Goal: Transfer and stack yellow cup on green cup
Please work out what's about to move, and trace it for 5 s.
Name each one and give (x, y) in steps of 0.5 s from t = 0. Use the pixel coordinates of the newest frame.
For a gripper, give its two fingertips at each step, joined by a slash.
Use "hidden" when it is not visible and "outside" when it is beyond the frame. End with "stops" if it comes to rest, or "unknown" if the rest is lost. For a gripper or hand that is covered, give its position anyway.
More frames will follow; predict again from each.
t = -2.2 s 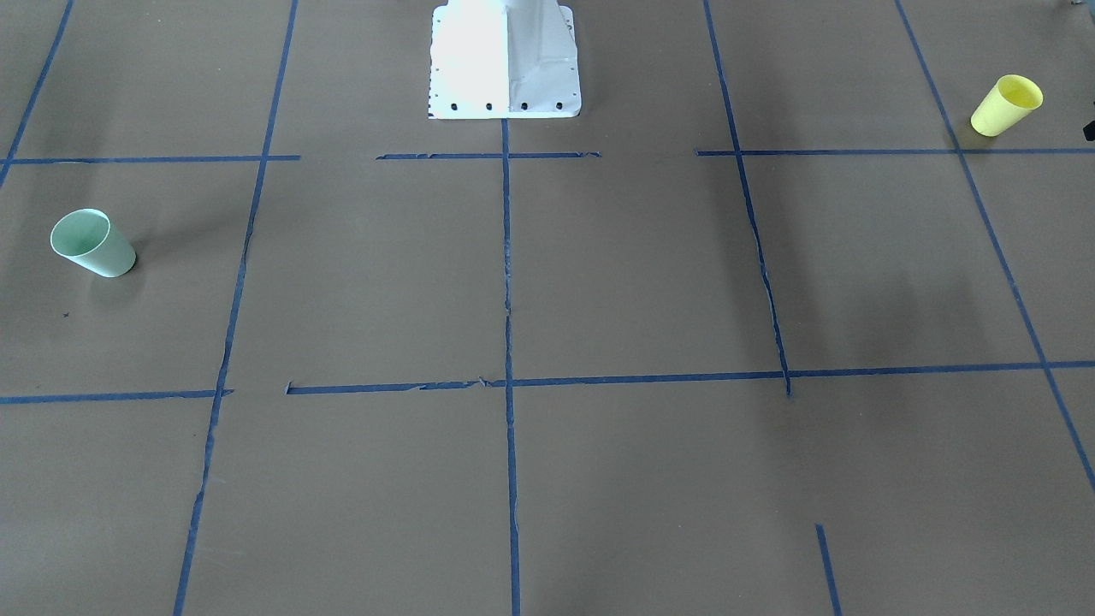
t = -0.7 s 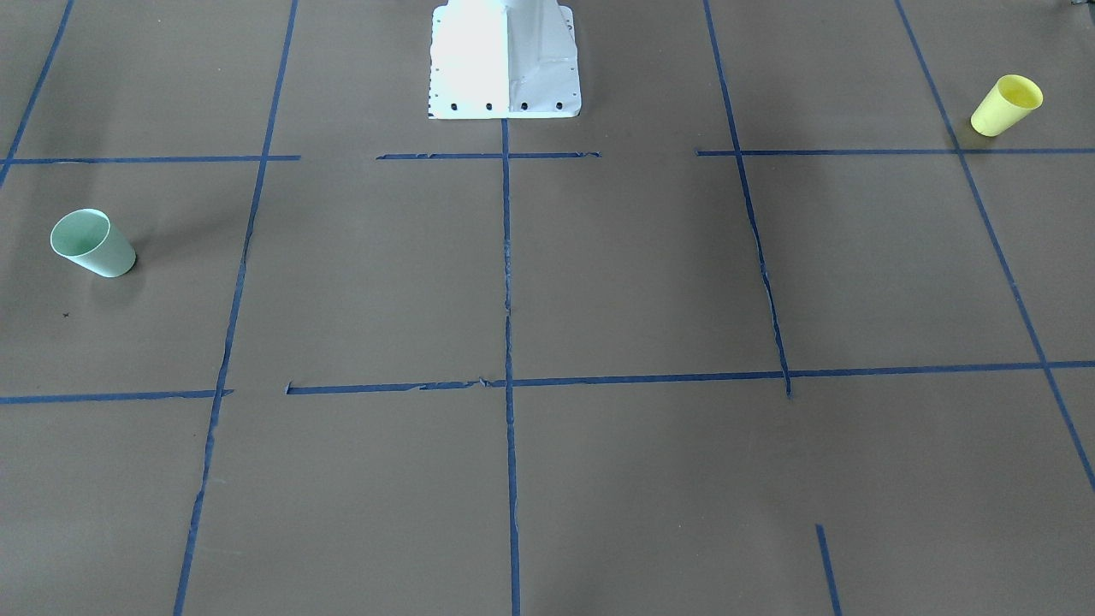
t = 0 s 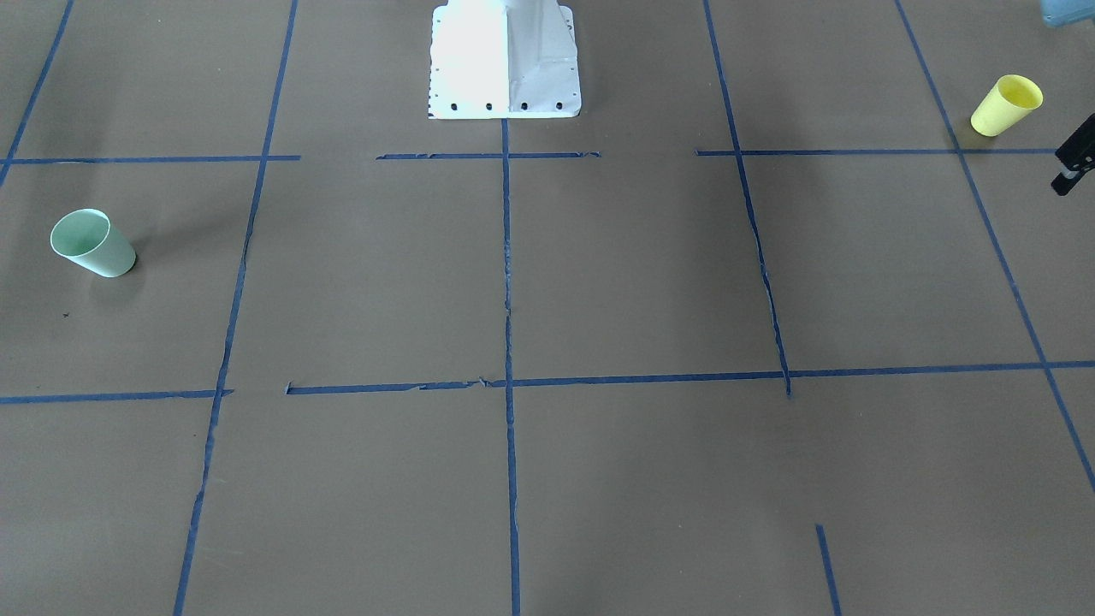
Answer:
robot's left gripper: (1090, 194)/(1028, 203) (1062, 192)/(1008, 215) (1086, 170)/(1042, 206) (1082, 156)/(1053, 199) (1070, 141)/(1057, 187) (1017, 110)/(1023, 154) (963, 83)/(976, 124) (968, 86)/(980, 126) (984, 93)/(995, 133) (1008, 93)/(1018, 133) (1013, 96)/(1023, 136)

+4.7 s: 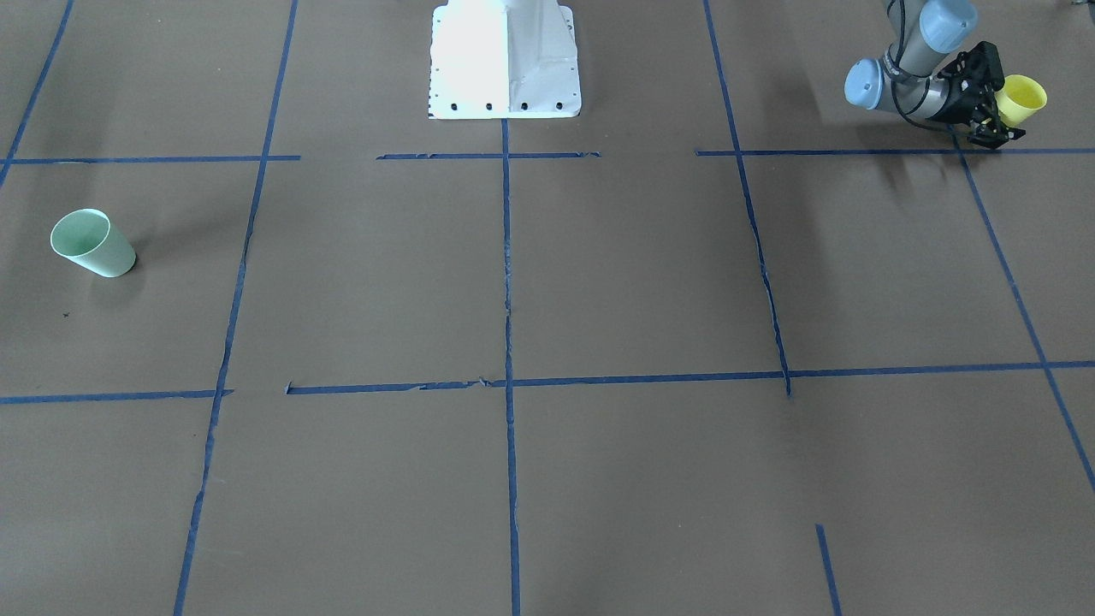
yellow cup: (1011, 104) (1016, 106) (1030, 108) (1063, 126) hidden hidden hidden hidden (968, 352) (840, 345) (698, 336)
robot's left gripper: (1012, 95)/(1022, 135) (1019, 102)/(1026, 131) (1034, 106)/(1038, 135) (1067, 123)/(1065, 154) outside outside outside outside (1021, 389)/(957, 381) (780, 384)/(719, 373) (664, 372)/(601, 372)

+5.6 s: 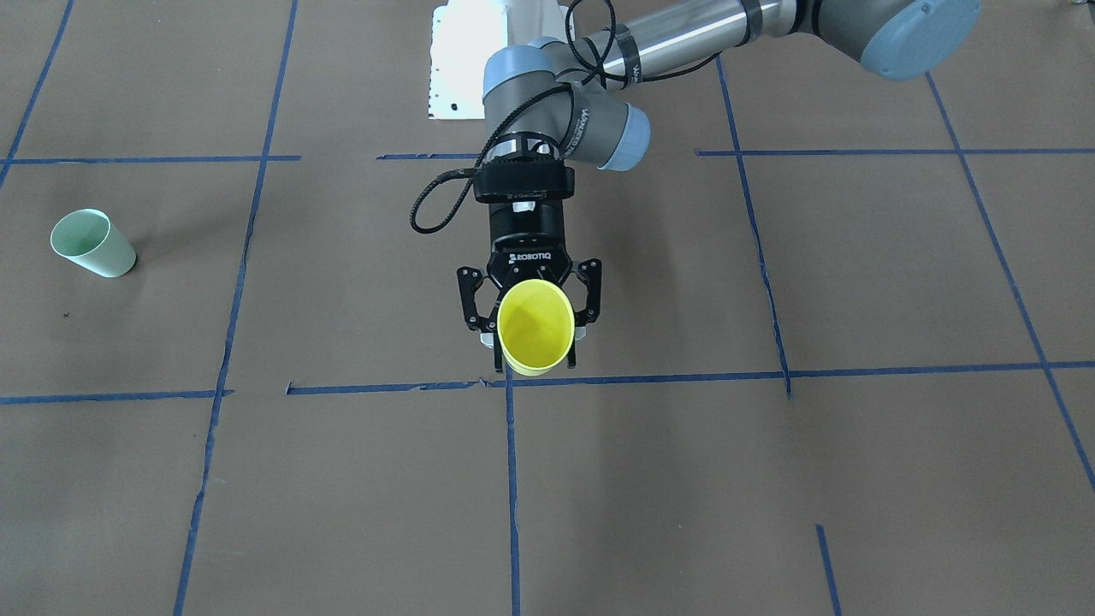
yellow cup: (536, 327) (524, 327) (512, 327) (510, 327) (510, 327) (510, 327) (510, 327) (510, 327) (511, 327) (528, 326) (488, 310)
robot's left gripper: (563, 366)/(499, 370) (548, 366)/(487, 370) (545, 366)/(485, 370) (541, 364)/(482, 368) (540, 363)/(481, 367) (541, 363)/(482, 366) (542, 363)/(483, 366) (542, 363)/(483, 366) (544, 363)/(485, 367) (556, 356)/(476, 361) (565, 357)/(486, 363)
robot's right gripper: outside (108, 220)/(22, 227) (290, 249)/(194, 255) (469, 284)/(369, 287) (501, 306)/(412, 314) (498, 334)/(420, 344) (504, 338)/(439, 346) (507, 334)/(454, 340) (483, 337)/(479, 337) (491, 334)/(487, 334) (489, 329)/(485, 329)

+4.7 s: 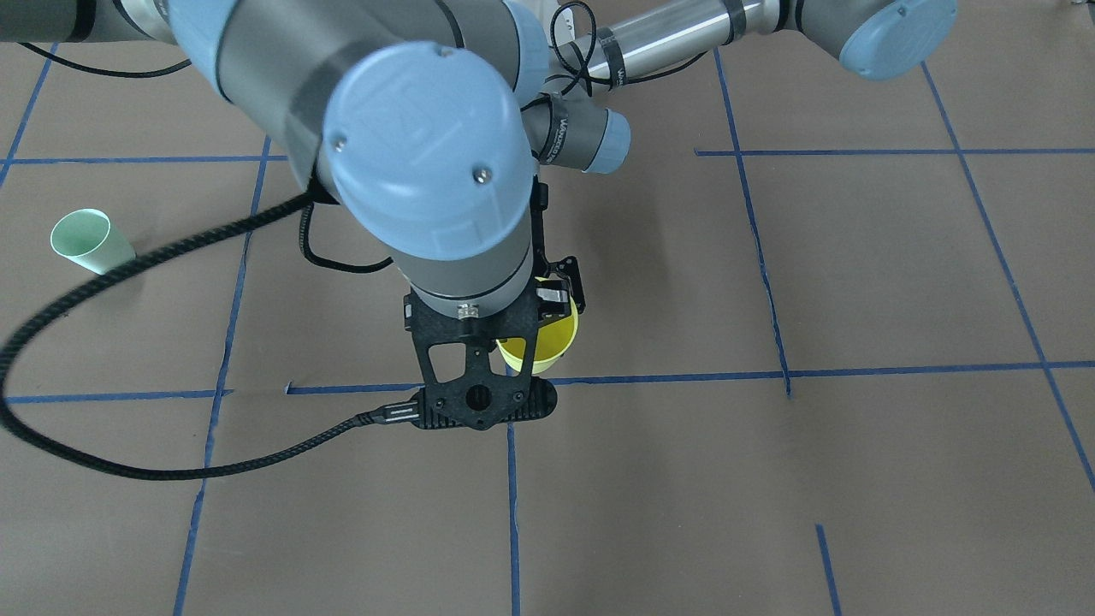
yellow cup: (536, 325) (449, 298) (363, 270) (277, 242) (158, 191) (110, 196) (65, 205) (47, 212) (49, 217) (56, 222) (66, 226)
robot's left gripper: (560, 357)/(480, 362) (565, 357)/(486, 362) (584, 348)/(498, 349) (680, 379)/(592, 372) (755, 394)/(675, 388) (757, 347)/(685, 341) (771, 298)/(702, 291) (772, 272)/(703, 266) stops
robot's right gripper: (498, 331)/(494, 332) (467, 332)/(462, 332) (359, 321)/(355, 321) (246, 254)/(242, 254) (129, 196)/(126, 196) (47, 184)/(44, 185) (21, 199)/(18, 200) (12, 223)/(9, 224) (14, 227)/(11, 228) (30, 226)/(27, 227) (30, 225)/(27, 226)

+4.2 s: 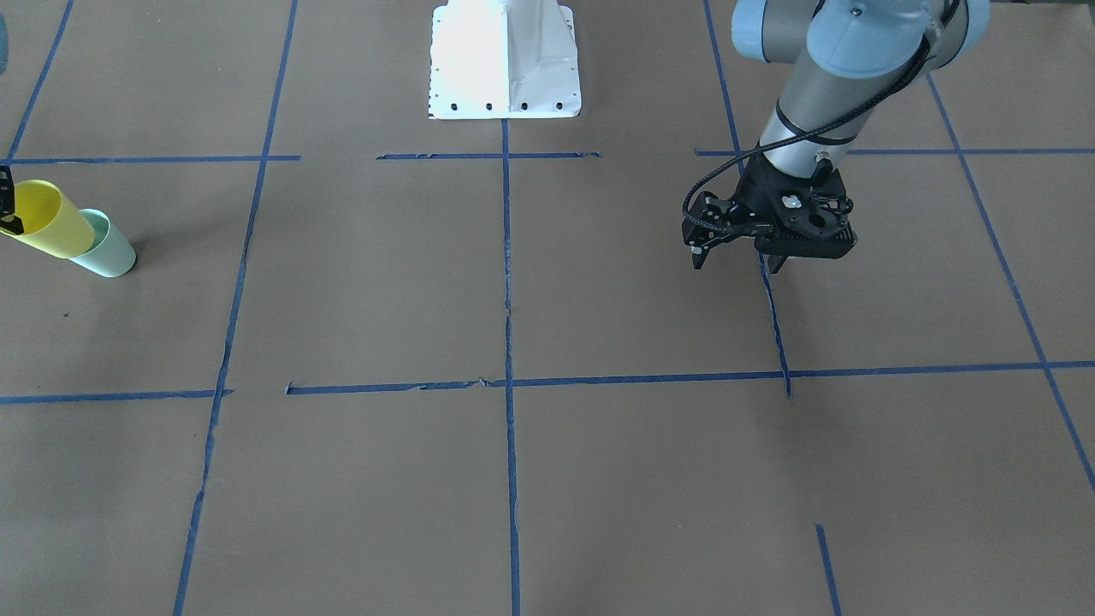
yellow cup: (50, 219) (60, 224) (71, 228) (82, 233) stops
robot's left gripper: (769, 268)/(700, 264) (766, 268)/(697, 263) (765, 267)/(696, 263) (764, 267)/(695, 263) (764, 268)/(695, 263) (790, 273)/(719, 263) (967, 273)/(892, 255) outside/(1056, 200) outside/(1093, 168) outside outside
robot's right gripper: (23, 227)/(21, 227) (30, 226)/(27, 227) (32, 225)/(29, 226) (38, 224)/(34, 226) (59, 209)/outside outside outside stops

